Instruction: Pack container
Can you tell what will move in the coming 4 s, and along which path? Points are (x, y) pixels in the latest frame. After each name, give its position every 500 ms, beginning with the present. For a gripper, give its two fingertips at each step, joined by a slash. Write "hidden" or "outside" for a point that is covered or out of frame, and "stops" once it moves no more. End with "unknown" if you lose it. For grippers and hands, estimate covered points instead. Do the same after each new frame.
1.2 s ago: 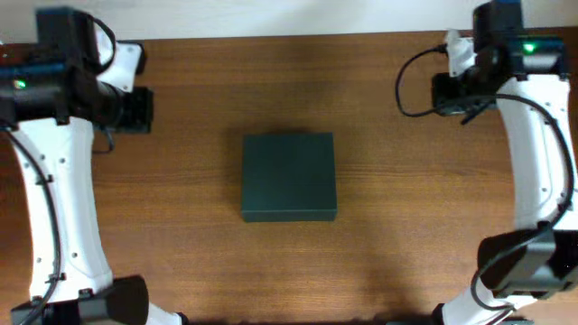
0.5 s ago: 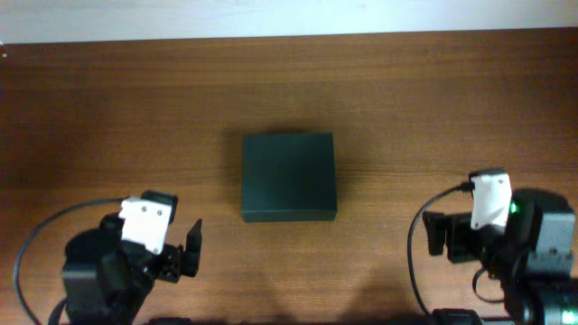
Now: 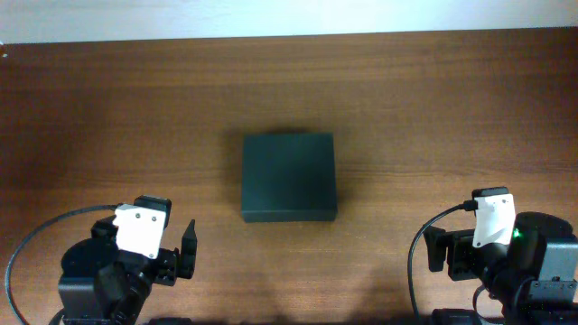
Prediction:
robot's left gripper: (135, 211)/(193, 222) (134, 211)/(192, 222) (135, 212)/(193, 222) (135, 212)/(193, 222) (135, 212)/(193, 222) (128, 214)/(189, 223) (152, 196)/(204, 200) stops
robot's right gripper: (425, 229)/(478, 222) (439, 234)/(499, 225) (420, 190)/(474, 183) (402, 209)/(449, 200) stops

